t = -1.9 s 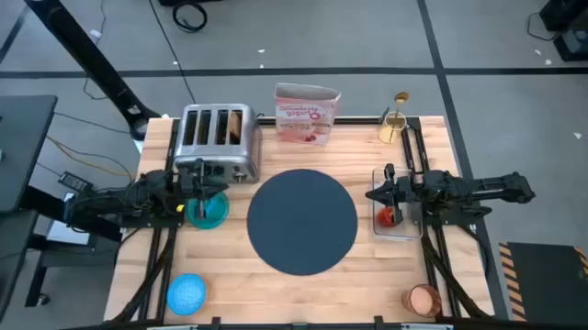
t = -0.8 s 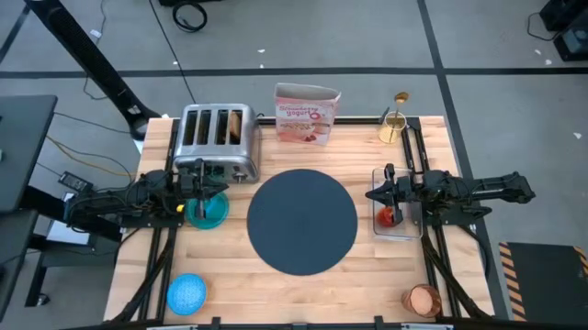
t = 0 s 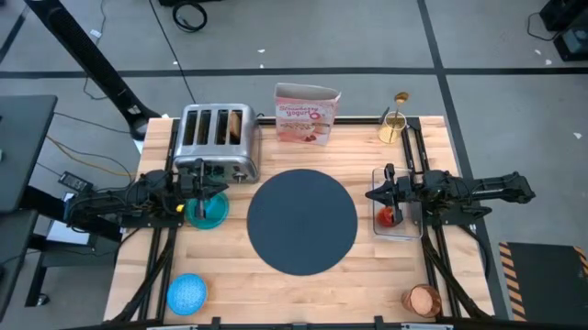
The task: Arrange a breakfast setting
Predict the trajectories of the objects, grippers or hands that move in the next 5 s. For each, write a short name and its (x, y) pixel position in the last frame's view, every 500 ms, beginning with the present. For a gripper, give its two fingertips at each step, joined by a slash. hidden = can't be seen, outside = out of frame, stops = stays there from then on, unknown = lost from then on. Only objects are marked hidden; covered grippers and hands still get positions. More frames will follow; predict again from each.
robot's left gripper: (229, 186)/(229, 186) (226, 182)/(226, 183) (227, 198)/(227, 199) (237, 234)/(237, 234) (234, 259)/(234, 259) (229, 243)/(229, 244) (227, 228)/(229, 232) (218, 220)/(224, 225) stops

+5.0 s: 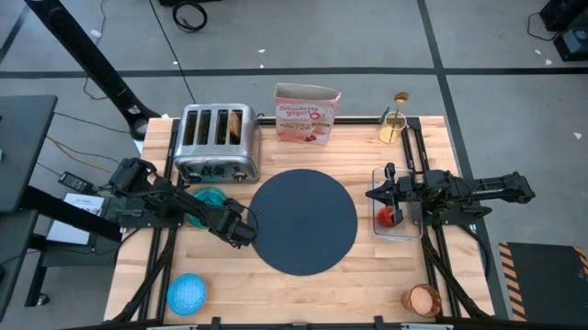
teal translucent bowl: (208, 208) (208, 208) (208, 208) (211, 212) (229, 219) (260, 248) (265, 247) (270, 246) stops
robot's left gripper: (220, 221)/(222, 223) (219, 222)/(221, 224) (220, 223)/(221, 224) (226, 226)/(226, 226) (235, 238)/(236, 239) (248, 266)/(248, 267) (261, 261)/(260, 262) (261, 263)/(261, 263) (258, 263)/(258, 264) (260, 260)/(257, 265) (249, 267)/(247, 275)

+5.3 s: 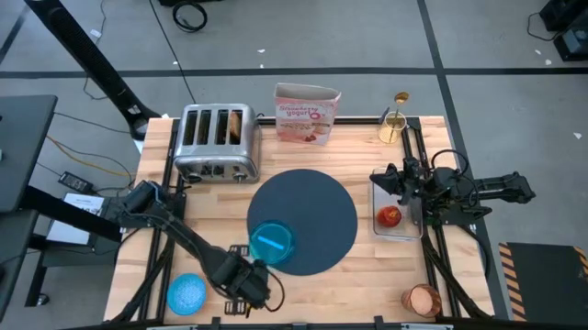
light blue cup: (187, 294) (187, 294) (187, 294) (187, 294) (187, 294) hidden hidden (189, 279) (208, 250) (247, 226) (283, 208)
robot's left gripper: (241, 281)/(241, 289) (221, 291)/(224, 298) (200, 290)/(207, 294) (201, 293)/(208, 295) (199, 293)/(211, 297) (203, 296)/(214, 298) (203, 293)/(208, 295) (204, 289)/(205, 289) (217, 262)/(218, 263) (249, 242)/(249, 244) (281, 221)/(281, 222)

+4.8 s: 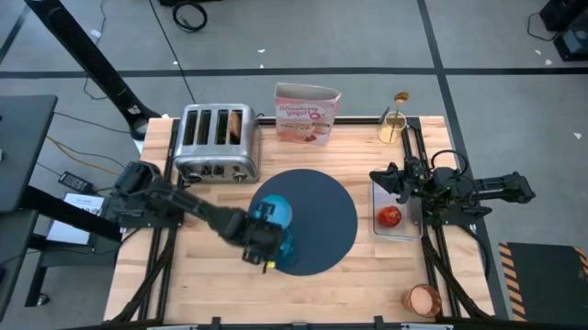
light blue cup: (274, 214) (293, 204) (302, 208) stops
robot's left gripper: (271, 229)/(271, 230) (290, 219)/(290, 220) (296, 224)/(295, 225) (293, 226)/(293, 227) (292, 223)/(290, 226) (292, 219)/(290, 224) (283, 211)/(282, 215) (279, 213)/(280, 218) (282, 238)/(282, 243) (285, 264)/(285, 269) (290, 268)/(291, 283)
robot's right gripper: (369, 175)/(368, 173) (369, 175)/(368, 173) (369, 175)/(368, 173) (369, 175)/(368, 174) (368, 175)/(367, 174) (368, 175)/(367, 173) (365, 175)/(365, 172) (352, 193)/(352, 189) (364, 231)/(363, 227) (398, 237)/(398, 233) (416, 236)/(415, 229)

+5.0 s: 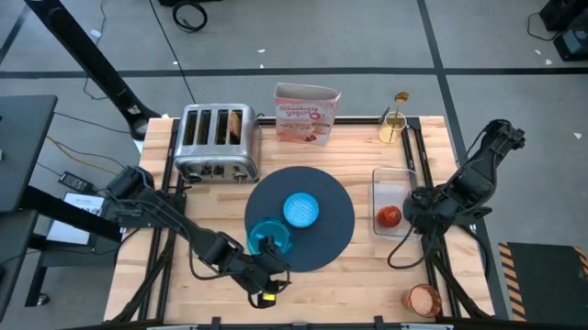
pink cereal bag: (306, 114) (306, 114) (306, 114) (306, 114) (306, 114) (304, 114) (303, 115) (301, 116) (307, 123) (315, 131) (323, 140)
robot's left gripper: (290, 268)/(291, 283) (294, 273)/(295, 291) (289, 281)/(289, 299) (295, 256)/(296, 273) (296, 229)/(299, 244) (285, 210)/(290, 224) (275, 206)/(282, 219) (248, 183)/(256, 193) (241, 149)/(249, 160) (261, 131)/(269, 147) (288, 142)/(294, 159)
robot's right gripper: (416, 236)/(415, 229) (407, 240)/(405, 232) (375, 197)/(377, 181) (347, 139)/(353, 121) (332, 118)/(337, 102) (321, 118)/(324, 103) (315, 117)/(316, 107) (314, 111)/(315, 109) (322, 107)/(322, 107) (343, 124)/(343, 124) (346, 129)/(346, 129)

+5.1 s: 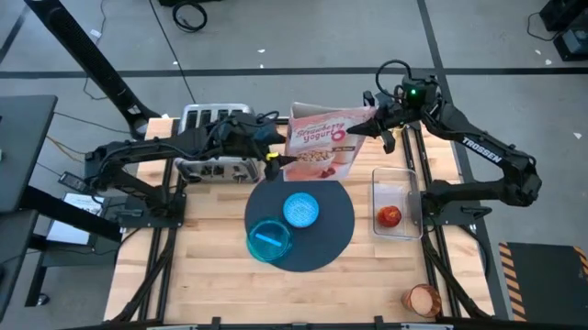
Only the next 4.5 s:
pink cereal bag: (324, 141) (322, 138) (323, 138) (324, 127) (309, 85) (300, 69) (300, 66) (300, 66) (300, 67) (302, 71)
robot's left gripper: (291, 141)/(297, 158) (297, 141)/(300, 151) (301, 143)/(301, 144) (301, 135)/(301, 136) (292, 106)/(293, 107) (288, 94)/(288, 94) (287, 92)/(287, 92) (287, 92)/(287, 92) (287, 92)/(287, 93) (278, 93)/(282, 104)
robot's right gripper: (346, 130)/(346, 130) (345, 128)/(345, 128) (345, 127)/(344, 125) (347, 120)/(345, 111) (368, 106)/(368, 89) (358, 118)/(355, 102) (350, 109)/(346, 92) (343, 97)/(339, 81) (340, 94)/(337, 83) (348, 100)/(344, 88)

